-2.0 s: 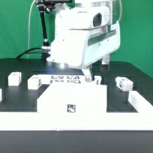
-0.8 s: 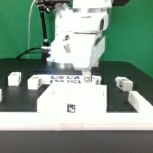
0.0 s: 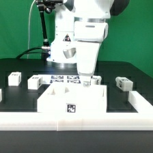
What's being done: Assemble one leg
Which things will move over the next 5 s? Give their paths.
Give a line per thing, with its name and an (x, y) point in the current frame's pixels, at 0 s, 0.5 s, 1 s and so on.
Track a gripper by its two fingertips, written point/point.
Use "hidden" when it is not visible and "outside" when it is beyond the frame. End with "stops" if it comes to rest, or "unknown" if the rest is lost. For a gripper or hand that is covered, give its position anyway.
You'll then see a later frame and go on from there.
white square tabletop: (75, 98) (75, 98) (74, 98) (76, 99) (78, 100) (86, 103) (98, 103) (105, 104) (106, 104) stops
gripper: (87, 86)/(89, 78) (84, 93)/(86, 85) (82, 95)/(84, 90) (83, 93)/(83, 92) (82, 93)/(82, 92) (83, 95)/(82, 94) (92, 95)/(92, 95) (105, 97)/(104, 96) (106, 99)/(103, 94) (106, 101)/(102, 92) (110, 78)/(108, 72)

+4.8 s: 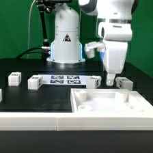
gripper: (109, 86)/(105, 79) (110, 77)/(109, 71) (109, 77)/(117, 72) (116, 77)/(131, 74) (117, 77)/(136, 75) (120, 78)/(140, 76) (120, 76)/(140, 75) (118, 77)/(138, 76) (116, 79)/(135, 78) (117, 84)/(135, 83) (118, 86)/(132, 85)

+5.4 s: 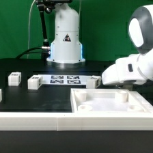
white table leg with tags: (124, 84) (125, 75) (126, 66) (129, 57) (132, 54) (133, 56) (132, 60) (138, 70) (141, 76) (140, 83) (139, 89)
gripper: (121, 85)/(129, 85) (121, 80)/(129, 79) (123, 66)/(131, 65) (125, 62)/(133, 61) (127, 50)/(137, 49) (128, 50)/(138, 50) (123, 58)/(134, 57) (136, 69)/(148, 68) (136, 71)/(148, 70) (133, 79)/(145, 77) (133, 84)/(144, 82)

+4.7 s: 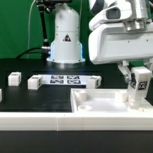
white table leg with tags: (139, 86) (138, 91) (138, 94) (138, 94) (137, 93) (137, 93) (137, 93) (137, 93) (136, 93) (136, 93) (136, 94)
gripper: (133, 82)/(145, 80) (133, 86)/(145, 84) (132, 90)/(143, 88) (127, 90)/(148, 88) (125, 91)/(150, 88) (126, 79)/(151, 77) (124, 84)/(149, 80) (124, 84)/(149, 80) (131, 83)/(143, 81) (131, 83)/(144, 82) (130, 83)/(144, 84)

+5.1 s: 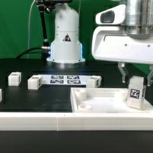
gripper: (130, 83)/(143, 84) (130, 82)/(141, 85) (124, 82)/(150, 87) (125, 84)/outside (126, 86)/outside (129, 88)/(144, 86) (131, 87)/(143, 86) (129, 87)/(143, 88) (132, 86)/(144, 89) (133, 86)/(142, 89) (128, 85)/(149, 91)

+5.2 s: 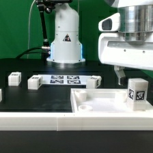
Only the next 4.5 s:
gripper: (126, 85)/(152, 90) (125, 86)/outside (125, 88)/outside (127, 88)/(151, 88) (131, 88)/(145, 88) (130, 88)/(143, 89) (134, 87)/(143, 90) (133, 87)/(141, 90) (126, 86)/(152, 91) (121, 87)/(152, 90)

